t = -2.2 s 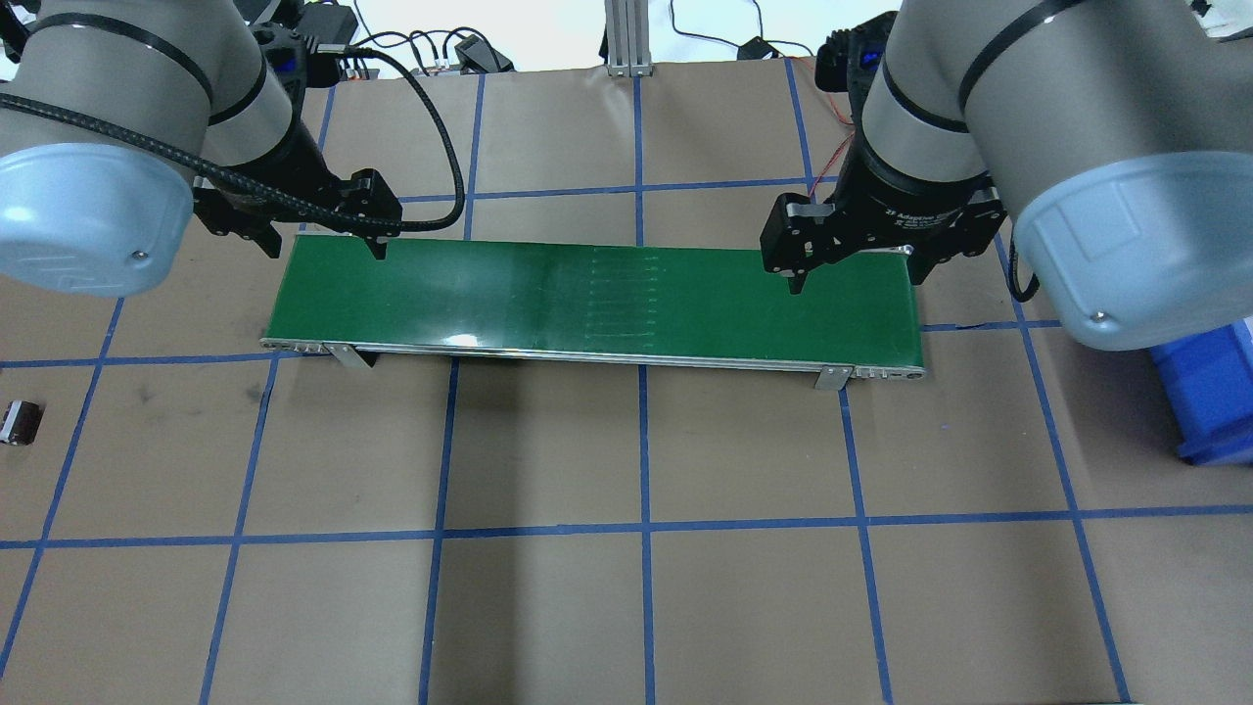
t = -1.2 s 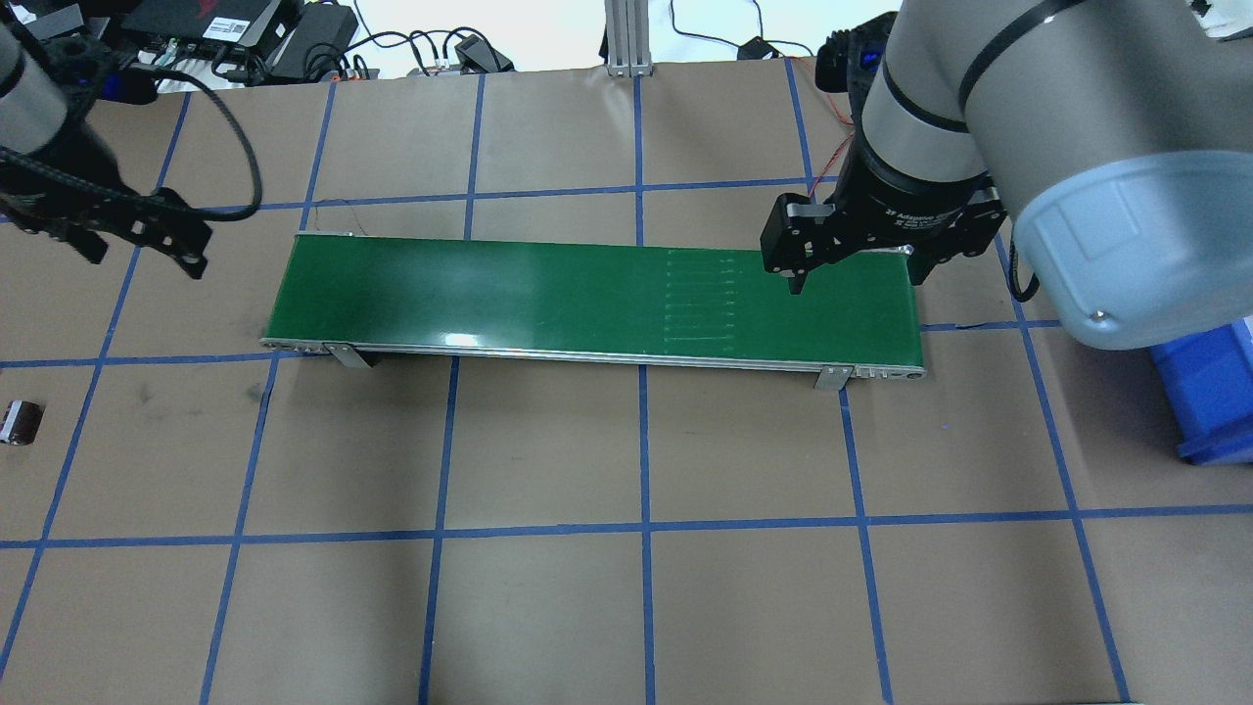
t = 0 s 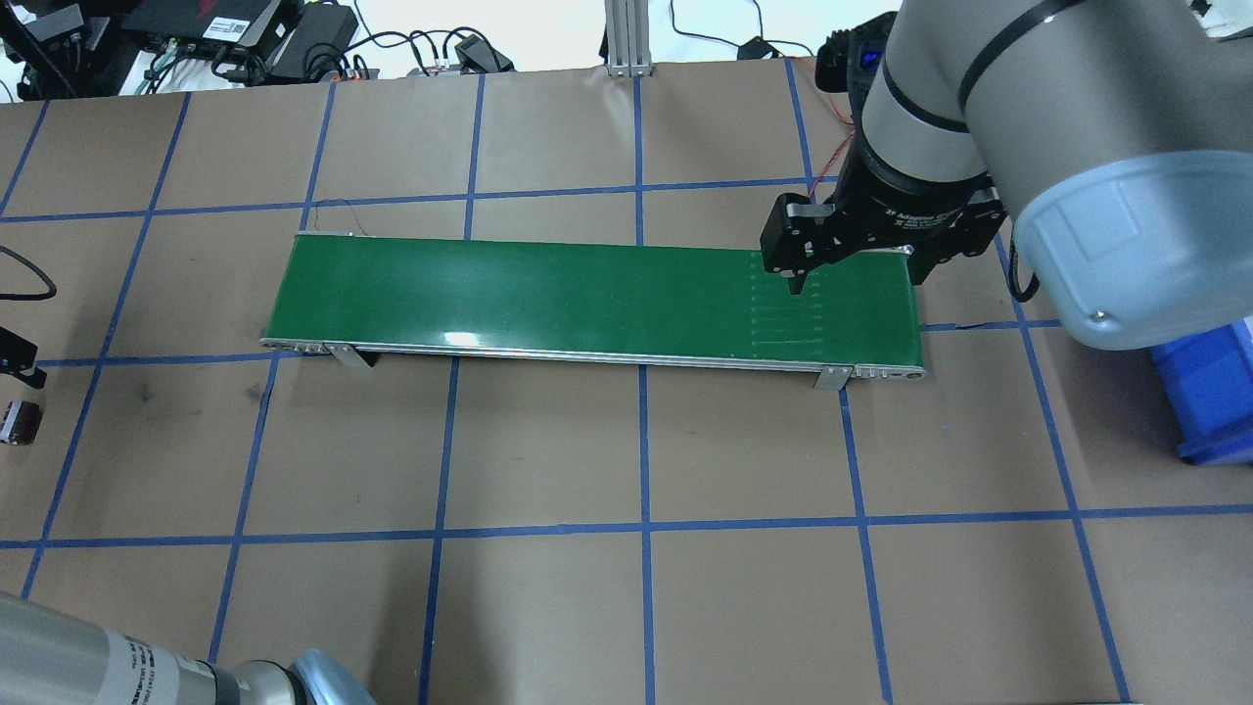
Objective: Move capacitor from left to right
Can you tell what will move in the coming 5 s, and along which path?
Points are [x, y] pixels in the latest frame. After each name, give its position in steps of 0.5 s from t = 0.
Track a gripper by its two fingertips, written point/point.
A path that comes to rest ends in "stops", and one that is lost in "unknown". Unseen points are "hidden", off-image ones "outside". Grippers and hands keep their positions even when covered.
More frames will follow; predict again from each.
small black capacitor: [22, 423] [22, 423] [22, 423] [22, 423] [19, 414] [12, 387] [4, 359] [53, 321] [189, 267] [261, 256] [302, 265]
robot's left gripper: outside/[38, 382] outside/[46, 401] outside/[43, 415] outside/[39, 431] outside/[39, 426] outside/[32, 429] outside/[6, 405] [24, 278]/[53, 284] [188, 236]/[214, 244] [254, 261]/[277, 266] [296, 269]/[318, 271]

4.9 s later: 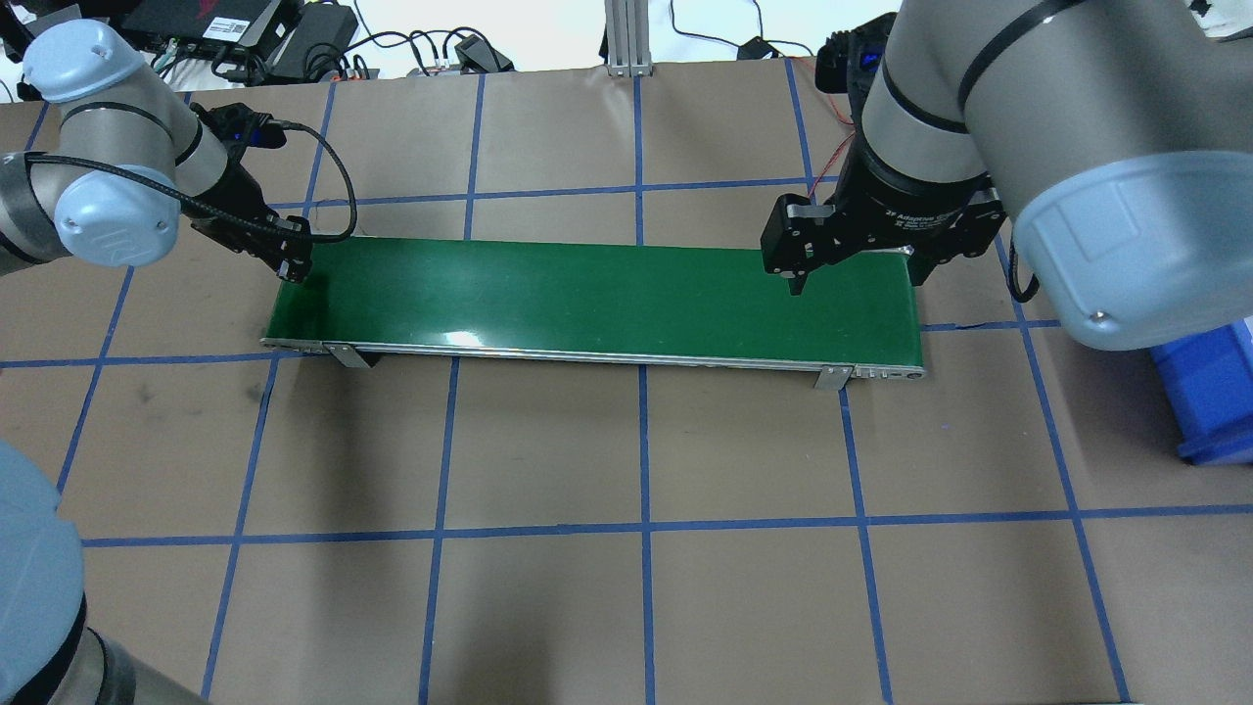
small black capacitor: [294, 264] [332, 268] [370, 271] [403, 273] [433, 274] [465, 275] [498, 277] [532, 277] [564, 278] [598, 279] [638, 281]
robot's left gripper: [292, 268]/[314, 270] [291, 270]/[330, 271] [266, 220]/[346, 230] [258, 216]/[347, 231] [264, 250]/[352, 265] [267, 262]/[357, 269] [267, 264]/[357, 270] stops
robot's right gripper: [798, 285]/[907, 277] [795, 283]/[903, 274] [766, 246]/[863, 238] [747, 246]/[833, 239] [792, 251]/[871, 248] [786, 260]/[862, 261] [782, 267]/[856, 268] [781, 265]/[854, 266] stops

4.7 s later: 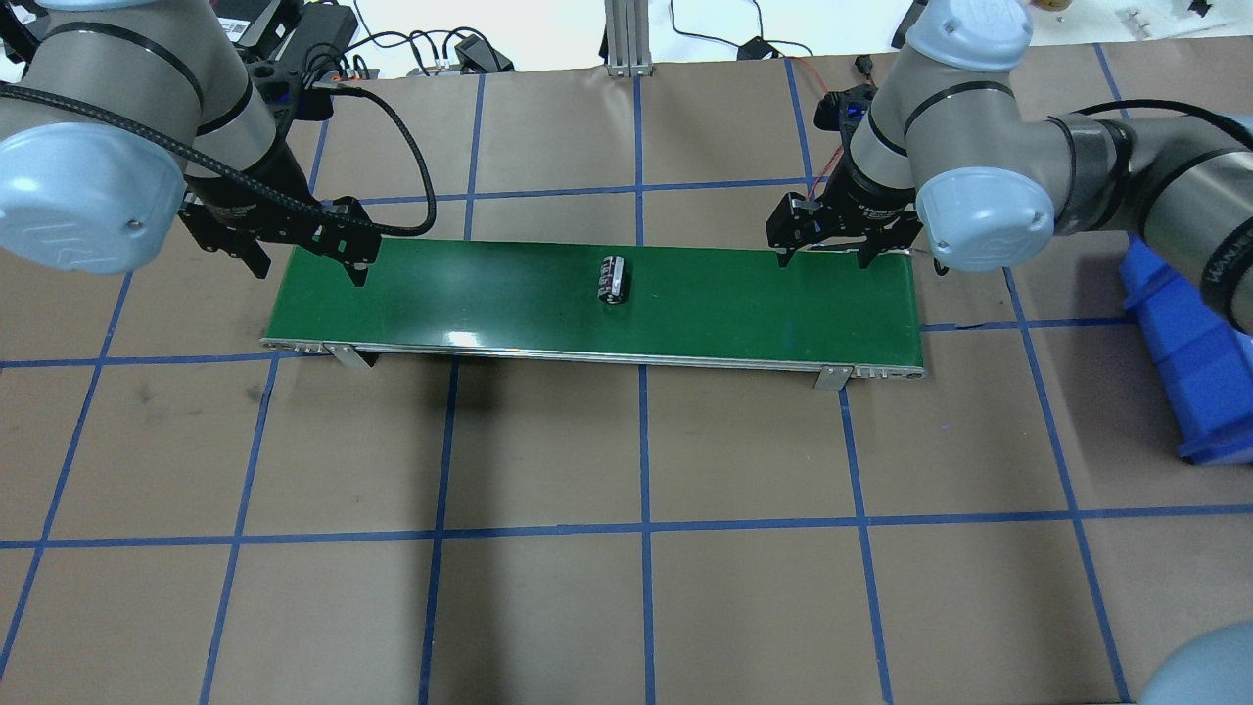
small black capacitor: [613, 280] [649, 281] [684, 282] [717, 283] [751, 284] [787, 285] [818, 286] [871, 276] [1099, 237] [1245, 239] hidden
robot's right gripper: [781, 260]/[854, 261] [780, 256]/[854, 261] [779, 256]/[852, 262] [774, 253]/[846, 264] [759, 250]/[829, 267] [755, 259]/[820, 273] [799, 290]/[837, 292] [865, 263]/[893, 263] [1075, 229]/[1104, 224] outside outside

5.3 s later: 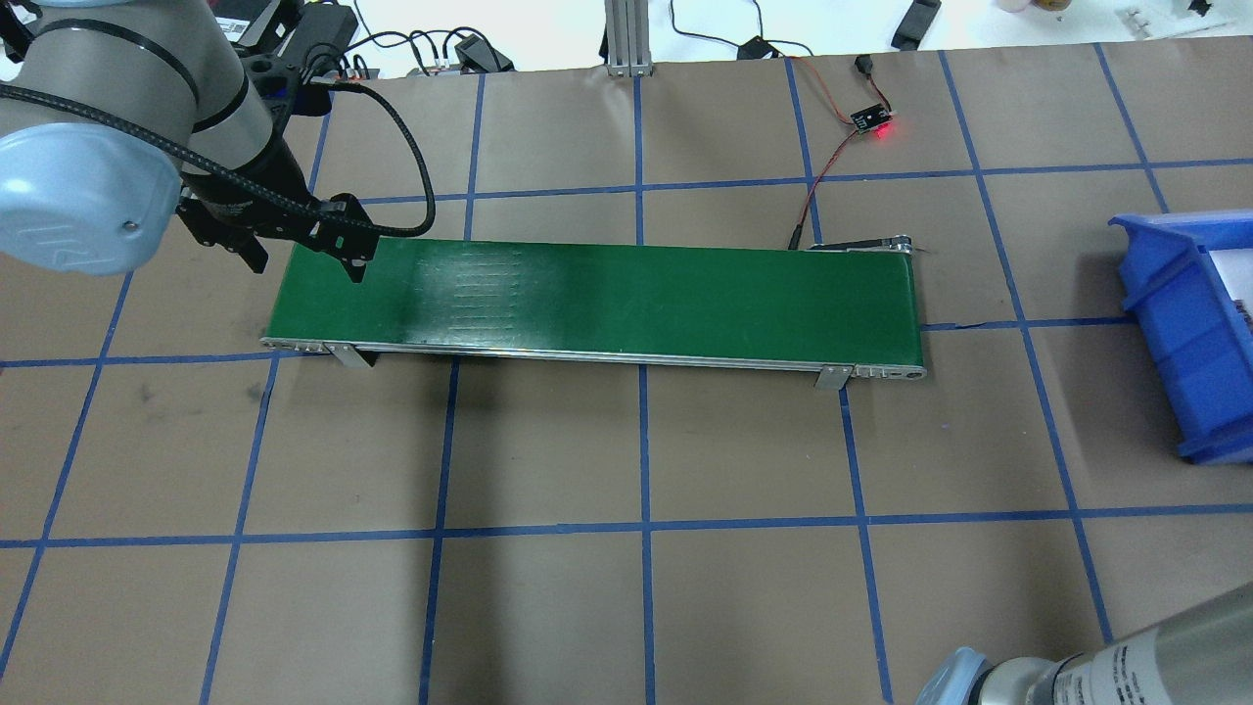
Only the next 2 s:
robot's right gripper: outside [1170, 245]/outside [971, 240]/[1070, 226] [851, 242]/[953, 228] [839, 245]/[940, 230]

